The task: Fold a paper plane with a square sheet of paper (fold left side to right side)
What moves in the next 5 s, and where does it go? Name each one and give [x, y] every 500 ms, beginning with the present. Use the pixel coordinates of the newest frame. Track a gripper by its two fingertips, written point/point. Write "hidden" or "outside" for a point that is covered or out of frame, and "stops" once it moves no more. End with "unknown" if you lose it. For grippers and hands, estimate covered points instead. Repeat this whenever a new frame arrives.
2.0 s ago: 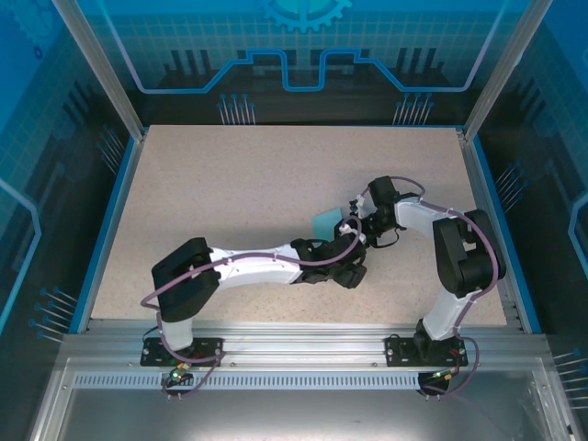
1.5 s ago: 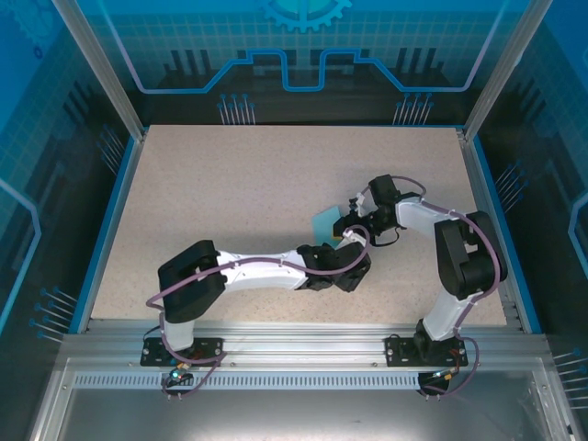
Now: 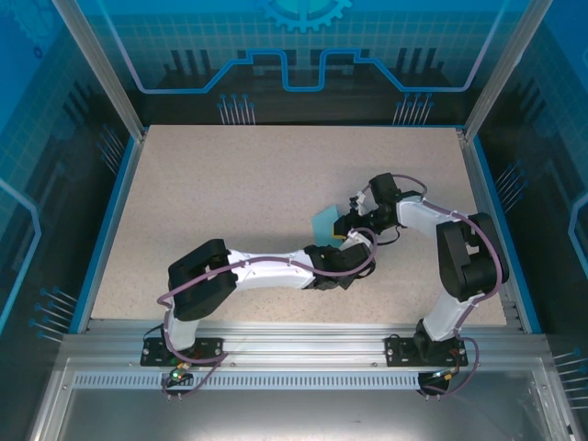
robot's left gripper: [341, 260]/[344, 263] [341, 262]/[342, 263] [335, 259]/[336, 260] [326, 250]/[327, 251] [323, 253]/[325, 253] [321, 250]/[323, 251] stops
robot's right gripper: [332, 236]/[338, 241] [332, 233]/[341, 238] [356, 219]/[367, 225] [357, 258]/[360, 260] [349, 265]/[352, 266] [349, 267]/[352, 268] [349, 267]/[352, 268] [349, 267]/[352, 268] [348, 267]/[351, 268] [347, 262]/[351, 263] [333, 240]/[336, 242]

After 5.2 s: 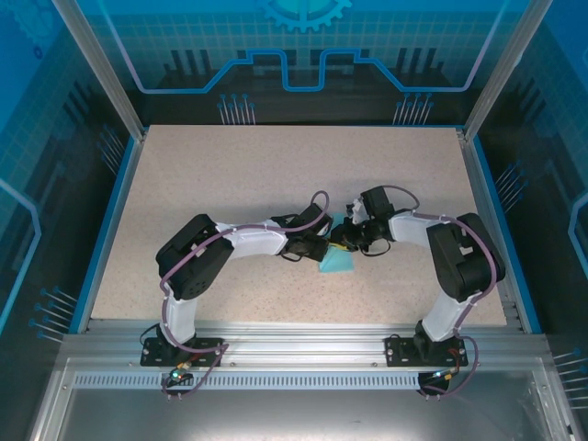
robot's left gripper: [318, 249]/[320, 250] [318, 249]/[320, 250] [311, 242]/[326, 248] [320, 250]/[334, 255] [328, 263]/[340, 267] [325, 266]/[337, 270] [323, 269]/[333, 272] stops
robot's right gripper: [329, 242]/[332, 244] [331, 246]/[334, 248] [332, 247]/[335, 248] [332, 247]/[335, 248] [332, 247]/[335, 248] [332, 247]/[335, 248] [332, 247]/[334, 248] [335, 251]/[335, 251] [334, 255]/[334, 255] [339, 248]/[339, 248] [343, 244]/[343, 244]

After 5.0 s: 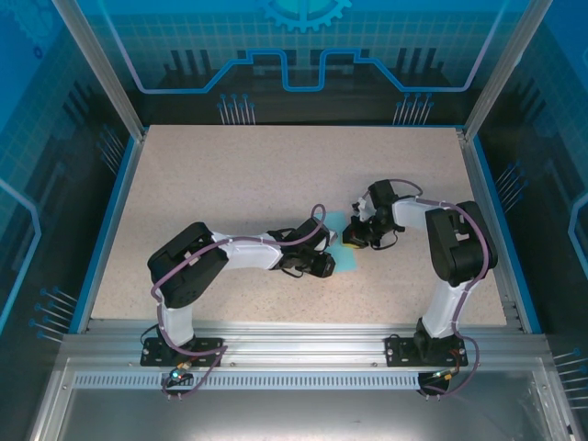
robot's left gripper: [324, 268]/[330, 270] [323, 267]/[330, 269] [343, 252]/[349, 254] [337, 256]/[343, 258] [333, 259]/[338, 261] [322, 274]/[327, 277] [334, 258]/[340, 261] [336, 254]/[342, 256] [327, 271]/[332, 273] [316, 271]/[324, 275] [305, 245]/[322, 246]
robot's right gripper: [343, 244]/[343, 244] [344, 242]/[345, 242] [344, 242]/[345, 242] [344, 242]/[345, 242] [344, 242]/[345, 242] [344, 242]/[345, 242] [344, 241]/[344, 241] [344, 241]/[344, 241] [344, 241]/[344, 242] [341, 234]/[345, 236] [353, 228]/[367, 233]

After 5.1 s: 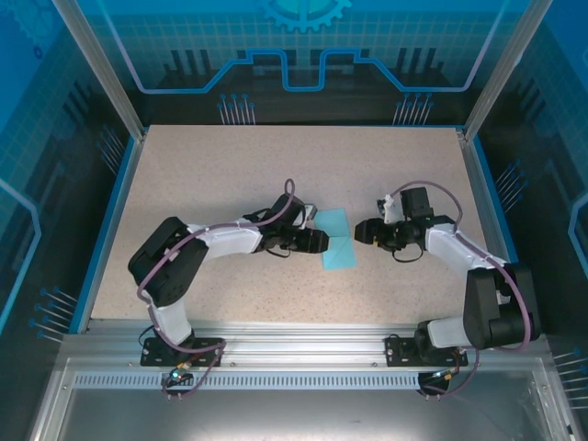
light blue paper sheet: [334, 239] [334, 239] [335, 238] [336, 226] [338, 189] [332, 169] [326, 169] [322, 177] [312, 195] [309, 220] [312, 229]
robot's left gripper: [309, 244]/[325, 245] [323, 239]/[325, 239] [319, 241]/[321, 241] [304, 237]/[321, 238] [285, 217]/[306, 216] [311, 202]/[319, 209] [323, 208]/[324, 210] [324, 218]/[324, 218] [296, 224]/[296, 224] [284, 244]/[284, 244] [306, 245]/[320, 254]
robot's right gripper: [354, 236]/[367, 240] [351, 247]/[362, 253] [336, 241]/[346, 247] [332, 241]/[333, 241] [339, 200]/[339, 200] [331, 180]/[331, 180] [327, 183]/[327, 182] [336, 191]/[343, 186] [385, 218]/[411, 220] [396, 231]/[422, 237] [391, 237]/[417, 243]

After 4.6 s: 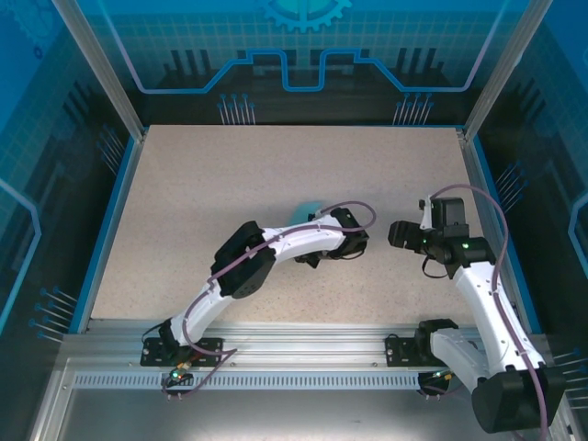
light blue paper sheet: [309, 225] [312, 231] [315, 235] [315, 235] [316, 235] stops
robot's left gripper: [284, 248]/[285, 249] [311, 242]/[328, 251] [287, 232]/[313, 232] [282, 240]/[303, 232] [285, 246]/[306, 238] [293, 245]/[310, 237] [301, 240]/[314, 232] [302, 241]/[312, 235] [301, 243]/[309, 239] [301, 243]/[305, 241] [303, 244]/[304, 244]
robot's right gripper: [395, 232]/[421, 238] [387, 238]/[412, 244] [350, 221]/[368, 228] [315, 207]/[331, 212] [313, 211]/[329, 215] [313, 212]/[329, 216] [313, 212]/[329, 216] [313, 212]/[329, 216] [313, 212]/[329, 216] [313, 212]/[329, 216] [319, 216]/[337, 217]

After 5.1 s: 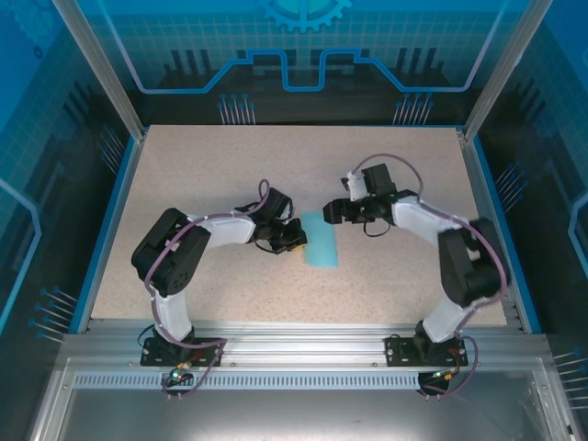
robot's left gripper: [304, 244]/[305, 244] [305, 246]/[306, 246] [305, 246]/[305, 246] [306, 245]/[307, 245] [290, 241]/[303, 234] [310, 223]/[317, 219] [317, 230]/[323, 228] stops
robot's right gripper: [325, 216]/[343, 214] [319, 280]/[335, 263] [306, 280]/[319, 260] [308, 265]/[310, 261] [310, 267]/[310, 267] [310, 267]/[310, 267] [307, 266]/[307, 266] [312, 259]/[312, 259] [326, 252]/[326, 252] stops

